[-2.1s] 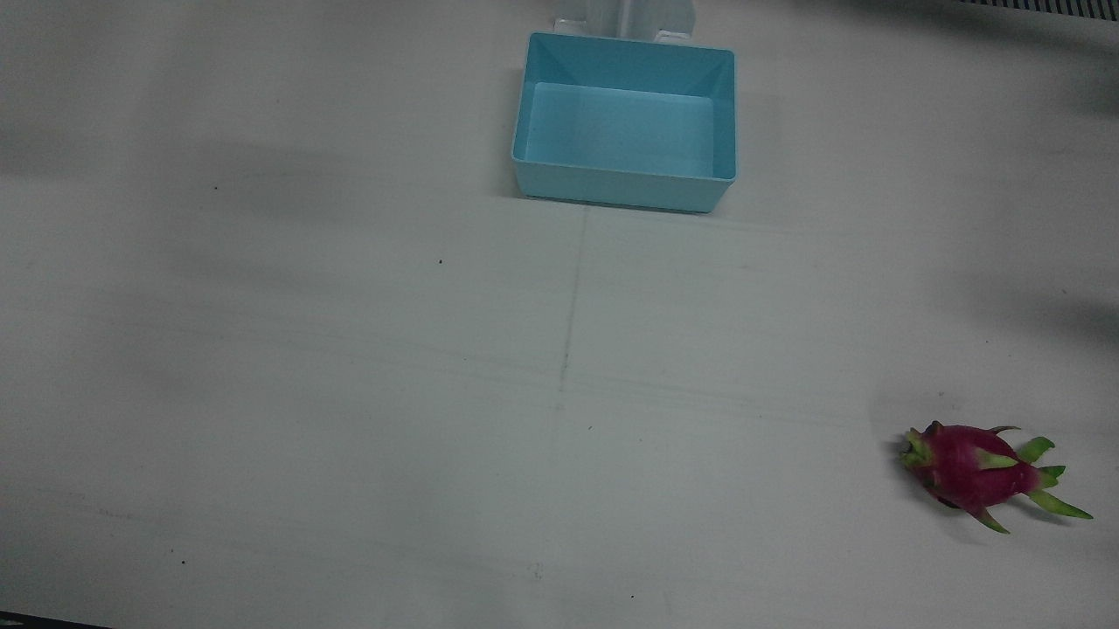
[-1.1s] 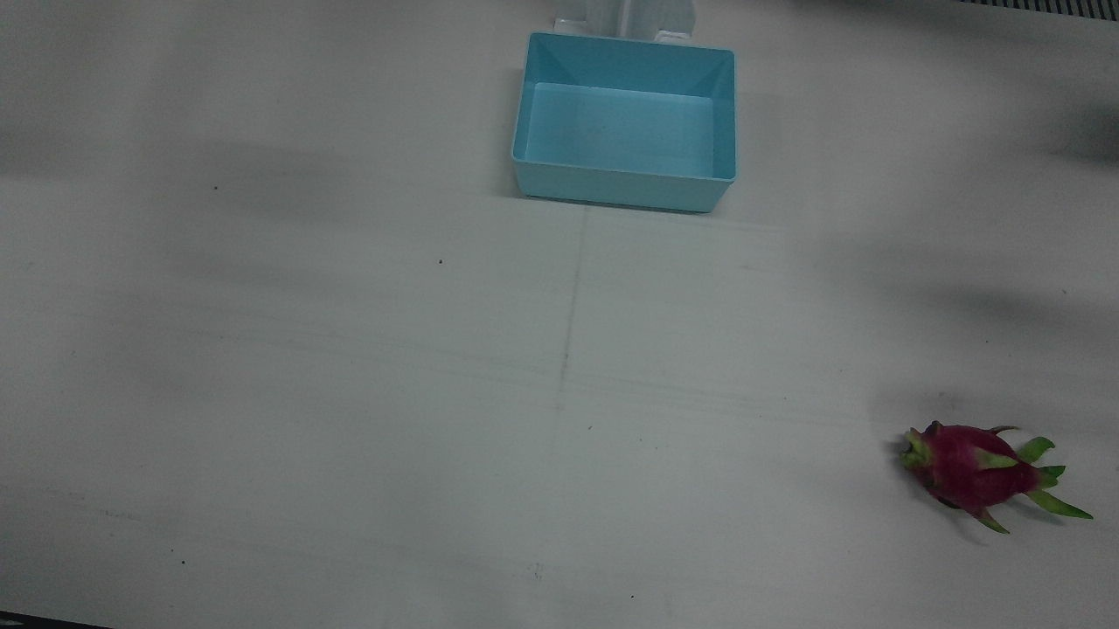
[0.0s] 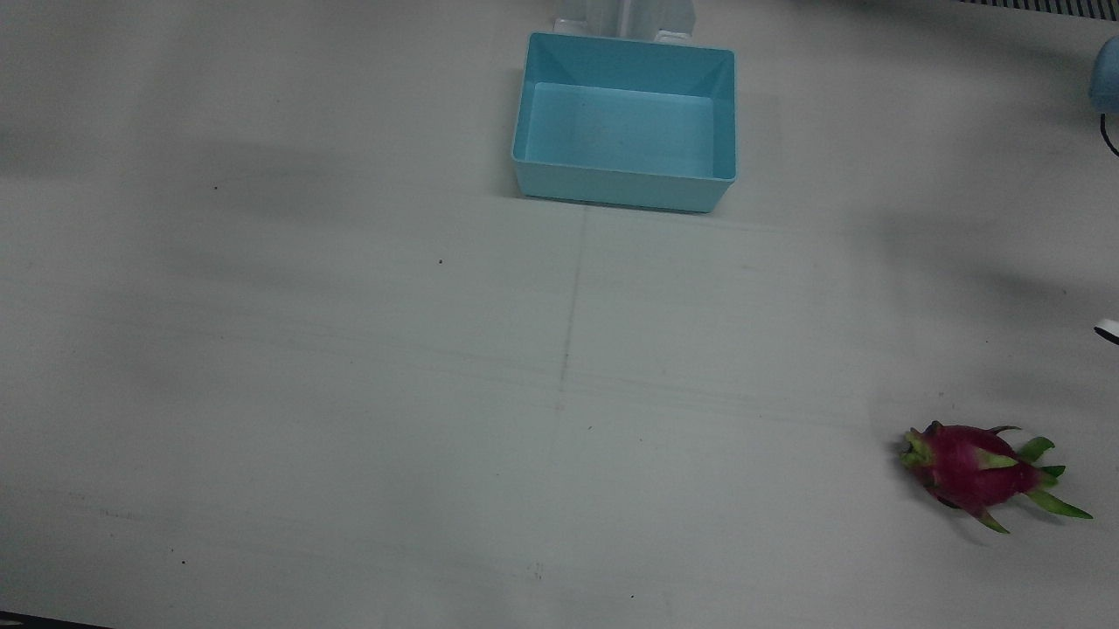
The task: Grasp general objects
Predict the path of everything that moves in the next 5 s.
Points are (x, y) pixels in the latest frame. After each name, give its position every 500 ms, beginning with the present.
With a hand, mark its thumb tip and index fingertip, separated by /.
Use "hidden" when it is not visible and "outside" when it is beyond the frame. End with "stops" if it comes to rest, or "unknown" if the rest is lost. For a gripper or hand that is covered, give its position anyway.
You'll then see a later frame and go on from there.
five-fingered robot hand: (1098, 327)/(1117, 482) (990, 311)/(1022, 484) (918, 312)/(955, 491) (855, 318)/(894, 500) (815, 327)/(855, 507) (858, 345)/(897, 511) (900, 364)/(939, 514) (915, 377)/(951, 522) (913, 388)/(946, 533) (914, 399)/(942, 534) (917, 412)/(938, 531)

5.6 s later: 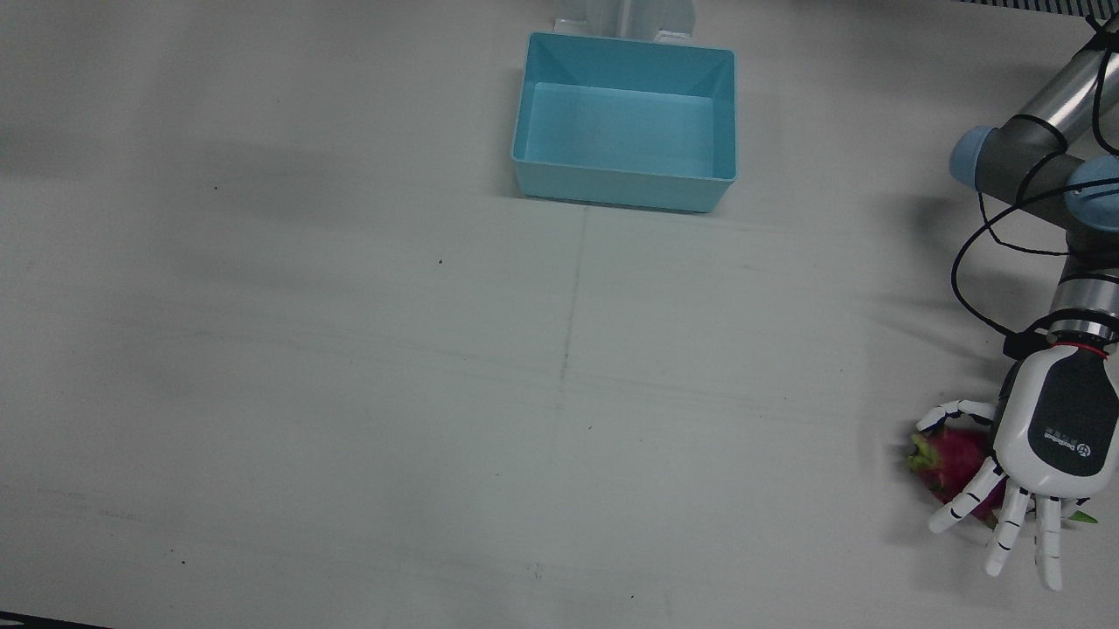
pink dragon fruit: (984, 474) (986, 471) (988, 469) (990, 461) (990, 433) (991, 405) (995, 410) (997, 419) stops
five-fingered robot hand: (920, 426)/(934, 528) (924, 432)/(938, 520) (928, 438)/(942, 513) (937, 439)/(949, 504) (962, 427)/(964, 491) (987, 414)/(979, 478) (969, 377)/(1004, 494) (963, 353)/(1006, 495) (971, 348)/(994, 483) (969, 349)/(987, 481) (966, 349)/(980, 478)

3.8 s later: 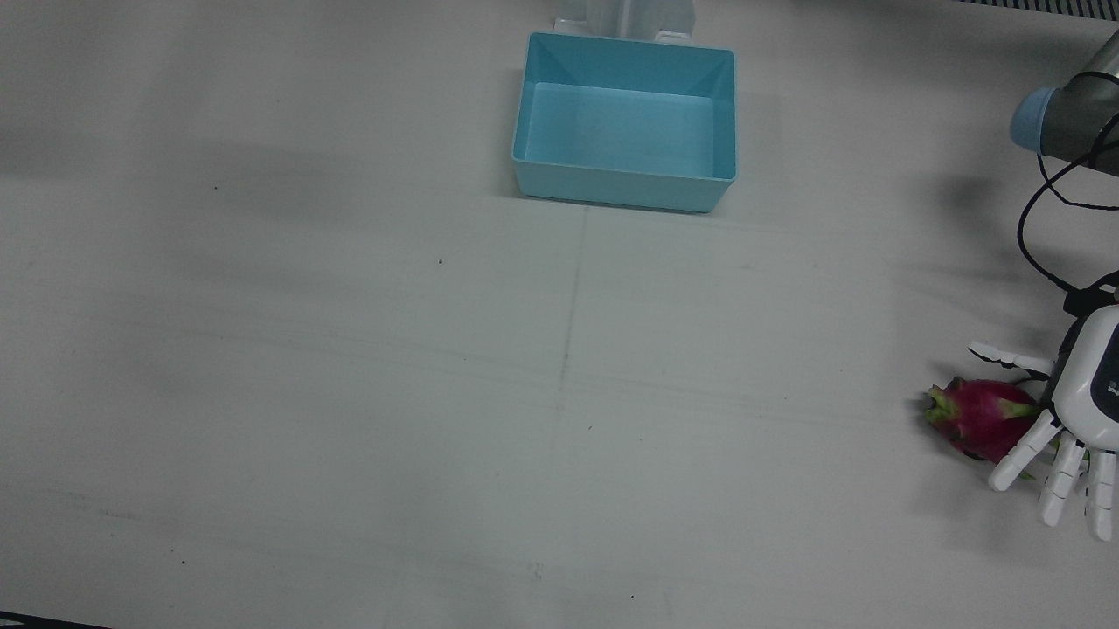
pink dragon fruit: (997, 419) (997, 419) (997, 419) (997, 419) (997, 419) (997, 419) (996, 416) (996, 413) (995, 409) (999, 405) (1004, 380)
five-fingered robot hand: (972, 348)/(997, 484) (970, 348)/(990, 482) (967, 349)/(983, 479) (965, 349)/(976, 477) (959, 351)/(970, 480) (952, 353)/(964, 483) (953, 360)/(965, 475) (954, 369)/(968, 465) (956, 378)/(970, 454) (960, 379)/(975, 450) (969, 351)/(977, 426)

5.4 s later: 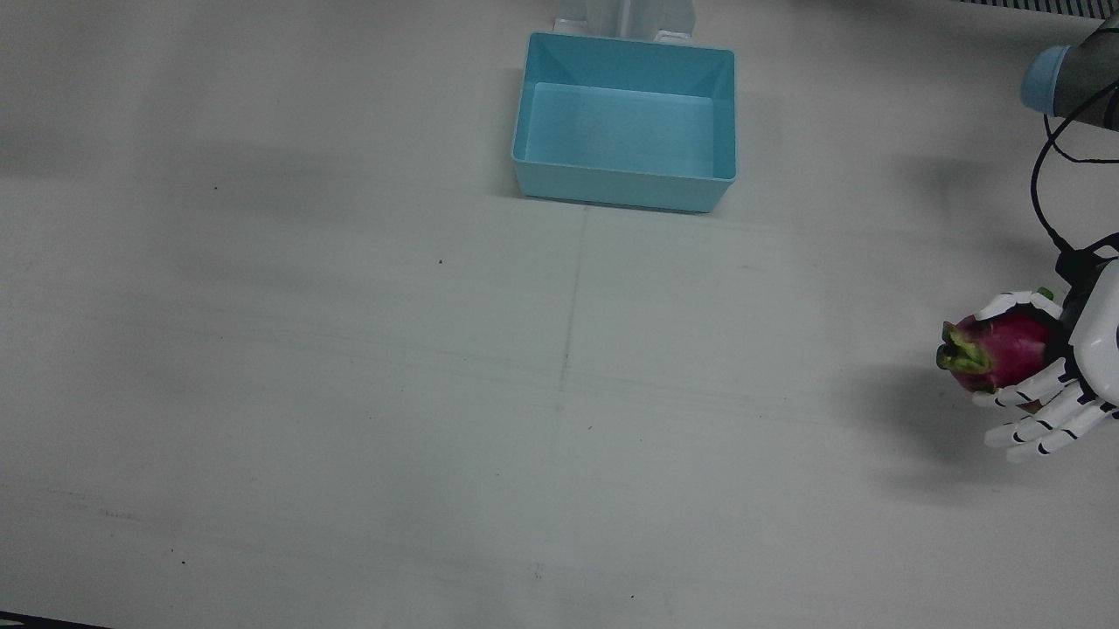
pink dragon fruit: (1009, 351) (1072, 312) (1047, 252) (1022, 192) (954, 121) (882, 68) (842, 50) (802, 33) (780, 23) hidden hidden
five-fingered robot hand: (977, 318)/(977, 398) (1079, 264)/(1044, 365) (1068, 204)/(1001, 296) (1057, 144)/(959, 227) (988, 76)/(887, 151) (911, 29)/(819, 96) (873, 17)/(782, 77) (836, 6)/(745, 57) (781, 0)/(695, 31) (705, 0)/(630, 0) (672, 0)/(602, 3)

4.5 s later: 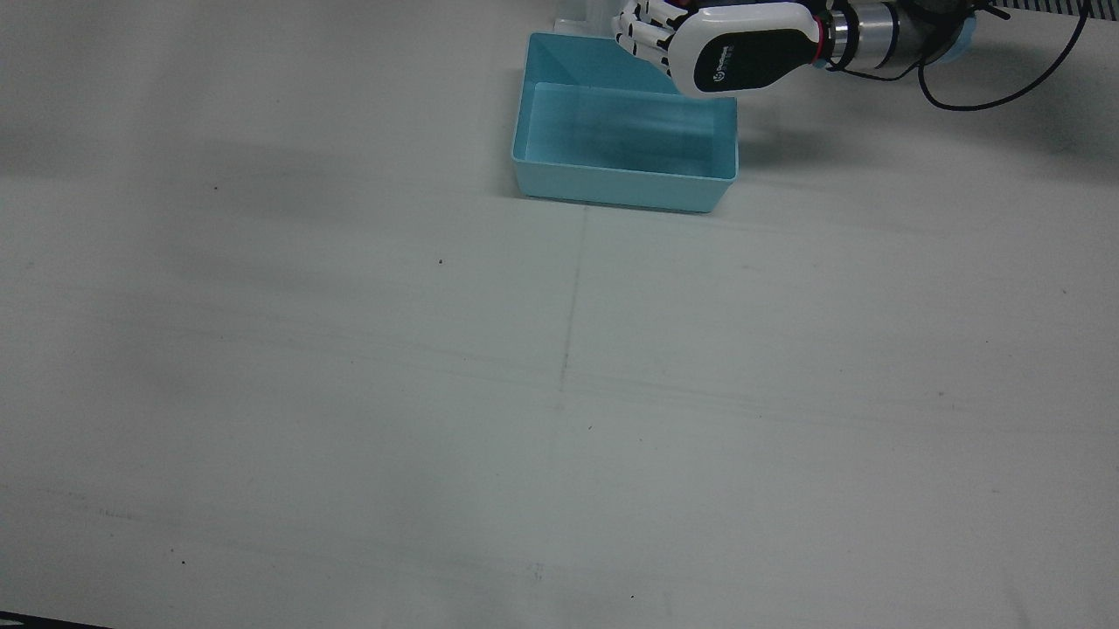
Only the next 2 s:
pink dragon fruit: hidden hidden hidden (655, 65) (661, 114)
five-fingered robot hand: (706, 0)/(631, 0) (674, 0)/(603, 3) (641, 0)/(575, 6) (618, 4)/(554, 11) (626, 17)/(558, 21)

